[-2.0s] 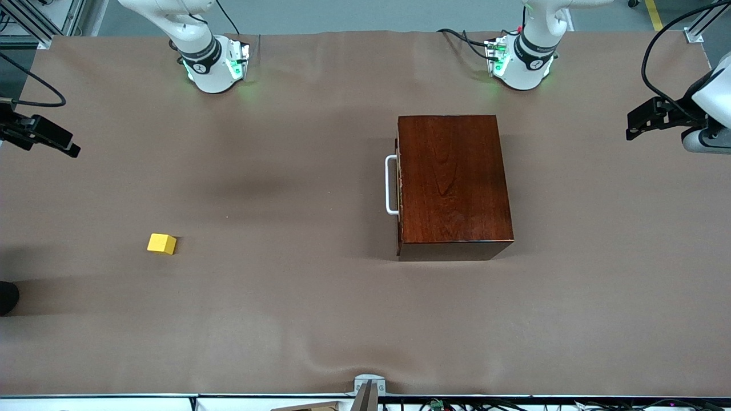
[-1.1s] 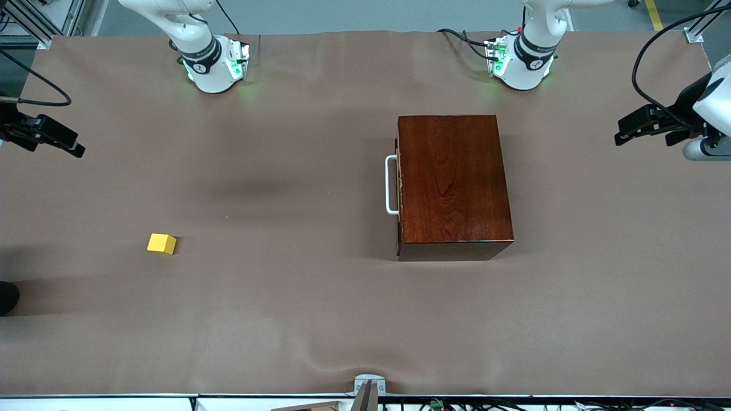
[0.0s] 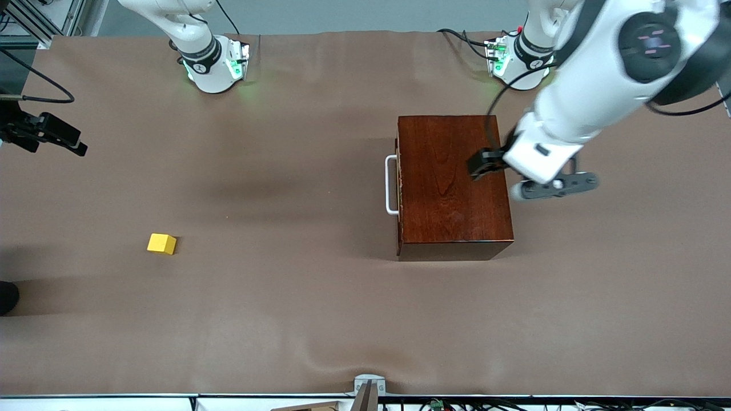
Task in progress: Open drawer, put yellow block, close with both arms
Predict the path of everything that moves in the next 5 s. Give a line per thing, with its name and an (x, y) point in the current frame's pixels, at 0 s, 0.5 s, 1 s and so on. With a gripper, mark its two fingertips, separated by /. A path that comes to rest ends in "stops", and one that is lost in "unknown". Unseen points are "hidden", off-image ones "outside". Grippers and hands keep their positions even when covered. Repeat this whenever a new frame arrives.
robot's left gripper: (472, 177)/(514, 171) (402, 185)/(443, 177) (357, 190)/(394, 182) (345, 186)/(380, 179) (350, 186)/(384, 180) (355, 189)/(388, 183) (362, 188)/(393, 182) (360, 188)/(391, 183) (359, 193)/(389, 188) (356, 192)/(387, 187) (354, 190)/(385, 186)

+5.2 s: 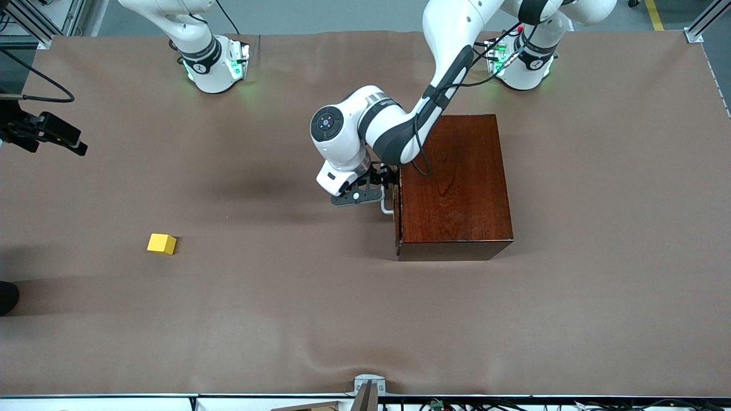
wooden drawer with white handle: (439, 186) (438, 186) (438, 186) (434, 186) (428, 186) (418, 186) (405, 187) (393, 187) (386, 188) stops
robot's left gripper: (354, 191)/(385, 186) (355, 192)/(385, 185) (355, 190)/(384, 183) (352, 187)/(382, 181) (343, 187)/(373, 181) (334, 185)/(365, 181) (323, 184)/(354, 181) (303, 182)/(335, 182) (299, 183)/(331, 183) stops

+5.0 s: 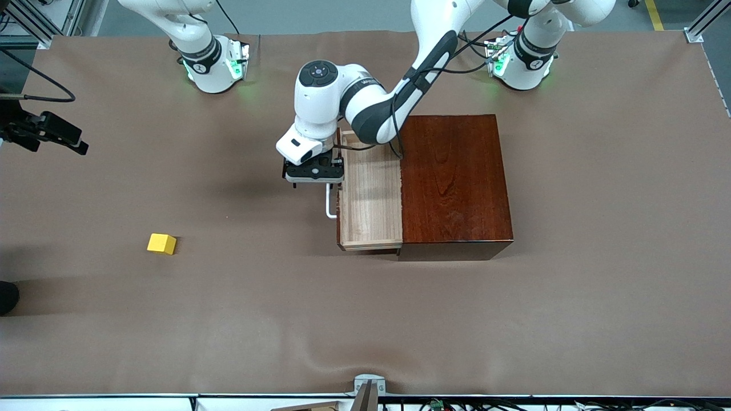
yellow block: (162, 244) (162, 244) (162, 244) (162, 244) (162, 244) (162, 244) (156, 244) (129, 232) (119, 188) (254, 162) (315, 160)
robot's left gripper: (295, 186)/(328, 186) (304, 193)/(343, 192) (425, 253)/(461, 235) (548, 277)/(577, 253) (607, 244)/(644, 228) (617, 197)/(656, 188) (607, 172)/(650, 170) (622, 171)/(665, 168) (630, 171)/(675, 168) stops
robot's right gripper: (39, 147)/(84, 150) (25, 158)/(72, 157) (62, 213)/(103, 212) (112, 241)/(146, 240) (129, 246)/(160, 244) (138, 248)/(168, 247) (152, 246)/(169, 246) (115, 239)/(136, 239) (101, 188)/(126, 188) (248, 162)/(272, 164) (347, 145)/(368, 148)

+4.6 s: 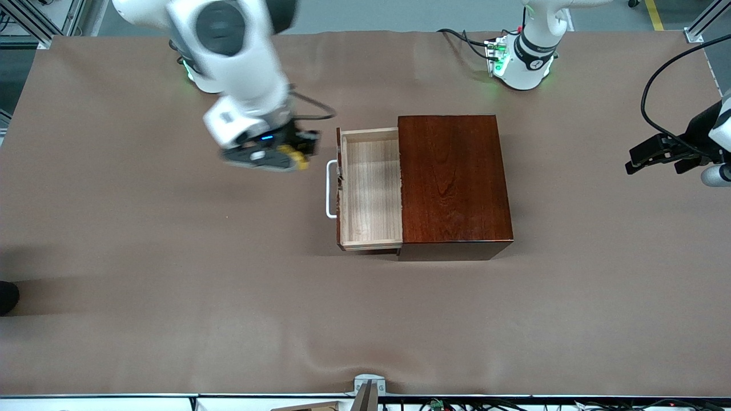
yellow block: (294, 154) (323, 162) (352, 170) (368, 177) stops
robot's left gripper: (629, 171)/(675, 170) (629, 171)/(675, 170) (628, 171)/(674, 170) (628, 171)/(674, 170) (628, 171)/(674, 170) (627, 171)/(673, 171) (596, 178)/(638, 176) (529, 179)/(568, 168) (419, 169)/(451, 148) (362, 167)/(387, 142) (333, 173)/(348, 144)
robot's right gripper: (281, 154)/(305, 157) (353, 149)/(373, 151) (362, 168)/(382, 171) (361, 177)/(380, 180) (356, 176)/(389, 182) (345, 141)/(383, 147) (255, 125)/(299, 133) (109, 140)/(155, 145) (16, 145)/(63, 151) (20, 152)/(66, 158) (27, 156)/(72, 162)

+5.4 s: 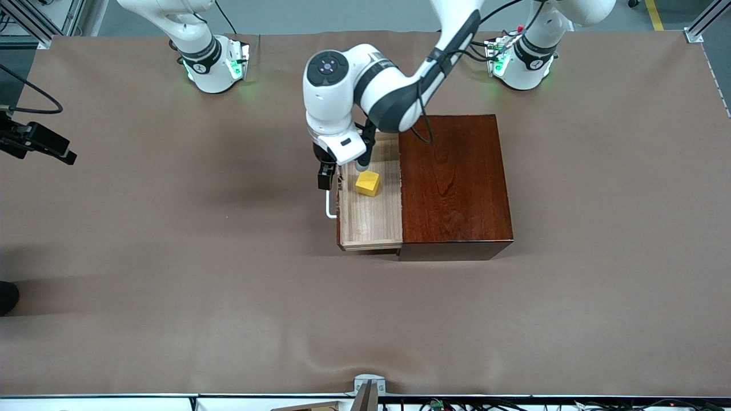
yellow block: (368, 183) (368, 183) (368, 183) (368, 183) (374, 179) (383, 177) (386, 177) hidden hidden hidden hidden
wooden drawer with white handle: (383, 188) (383, 188) (383, 188) (383, 188) (389, 185) (398, 184) (406, 184) (428, 186) (438, 186) stops
robot's left gripper: (327, 187)/(334, 157) (324, 195)/(328, 167) (328, 198)/(332, 169) (331, 196)/(333, 167) (339, 191)/(342, 160) (349, 188)/(352, 157) (354, 187)/(358, 157) (381, 191)/(383, 160) (392, 190)/(393, 159) stops

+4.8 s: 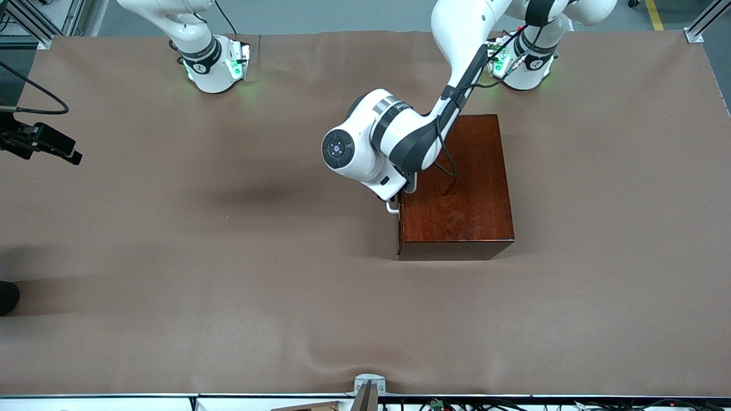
robot's left gripper: (395, 190)/(396, 158) (395, 189)/(396, 157) (395, 189)/(393, 157) (395, 188)/(391, 157) (395, 188)/(390, 157) (396, 186)/(390, 156) (395, 186)/(387, 156) (395, 185)/(385, 156) (377, 152)/(370, 120) (399, 168)/(395, 132) (470, 204)/(464, 163)

